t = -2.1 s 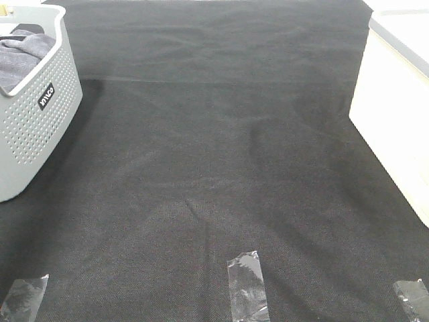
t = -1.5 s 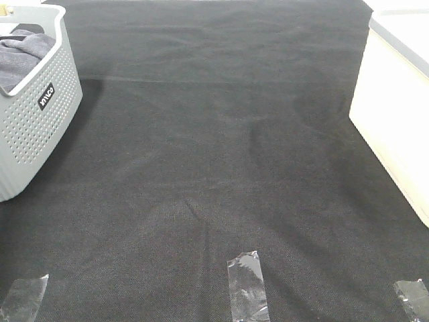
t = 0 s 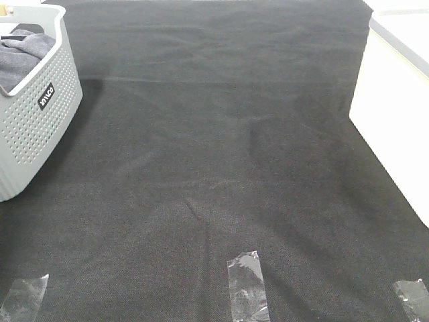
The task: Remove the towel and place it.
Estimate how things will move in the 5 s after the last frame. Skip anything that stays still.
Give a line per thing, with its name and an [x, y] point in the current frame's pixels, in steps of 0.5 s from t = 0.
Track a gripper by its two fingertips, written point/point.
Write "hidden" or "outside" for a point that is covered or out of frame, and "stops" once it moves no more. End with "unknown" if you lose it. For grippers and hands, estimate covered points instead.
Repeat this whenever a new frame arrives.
grey-purple towel: [20, 56] [20, 56] [20, 56] [19, 53] [35, 49] [82, 48] [120, 48] [134, 51] [147, 54] [143, 55] [158, 57]
right gripper: outside outside outside outside outside outside outside outside [235, 85]/[235, 57] [202, 106]/[214, 67] [208, 129]/[225, 91]

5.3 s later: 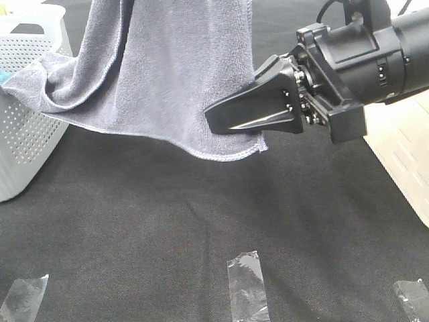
grey-purple towel: [161, 59] [154, 52] [147, 32] [203, 68] [239, 66] [214, 47] [207, 42] [210, 39] [212, 35] [211, 36] [208, 40]
right gripper: [207, 121]/[214, 109] [206, 98]/[209, 94] outside outside outside outside outside outside outside outside outside

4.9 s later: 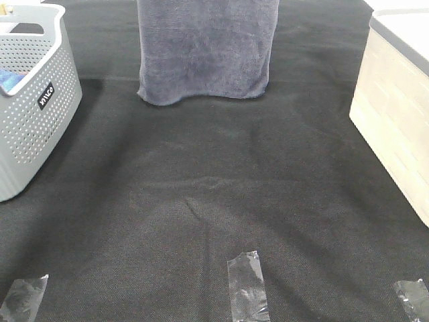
grey-purple towel: [207, 39] [212, 42] [217, 45] [212, 46] [209, 46] [208, 48] [196, 62] [183, 84] [201, 151] [211, 213] [211, 235]
left gripper: outside outside outside outside outside outside outside outside [10, 201]/[13, 195] [12, 267]/[16, 260] [24, 315]/[30, 307]
right gripper: outside outside outside outside outside outside outside outside outside [424, 252]/[421, 243] [409, 303]/[401, 295]

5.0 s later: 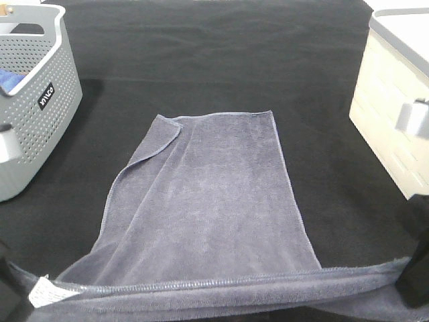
left gripper: [24, 315]/[30, 307] outside outside outside outside outside outside [116, 269]/[165, 298] [91, 189]/[150, 208] [92, 134]/[152, 142] [130, 124]/[183, 123]
right gripper: [409, 303]/[401, 295] [408, 320]/[400, 313] outside outside outside outside outside [367, 243]/[314, 243] [341, 169]/[296, 166] [320, 109]/[282, 105] [322, 95]/[290, 89]

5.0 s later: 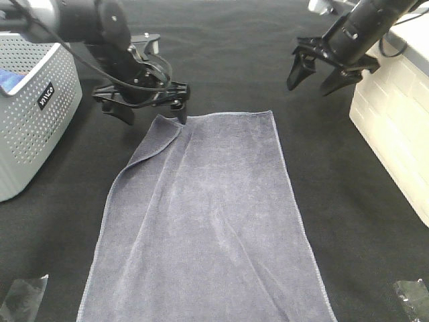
grey-purple towel: [208, 233] [208, 233] [208, 233] [208, 233] [208, 233] [208, 233] [208, 233] [208, 233] [208, 233] [208, 230] [208, 219]
left gripper: [130, 124]/[183, 123] [144, 131]/[190, 120] [148, 128]/[198, 119] [148, 128]/[197, 120] [148, 129]/[196, 121] [151, 129]/[188, 123] [159, 128]/[175, 127] [163, 129]/[168, 129] [158, 129]/[163, 129] [157, 112]/[161, 112] [160, 79]/[164, 77]
right gripper: [322, 95]/[290, 89] [306, 114]/[276, 109] [302, 120]/[273, 114] [295, 120]/[267, 113] [282, 121]/[257, 114] [276, 120]/[262, 119] [273, 121]/[267, 121] [272, 121]/[268, 121] [272, 121]/[268, 121] [271, 107]/[267, 107] [270, 77]/[266, 76]

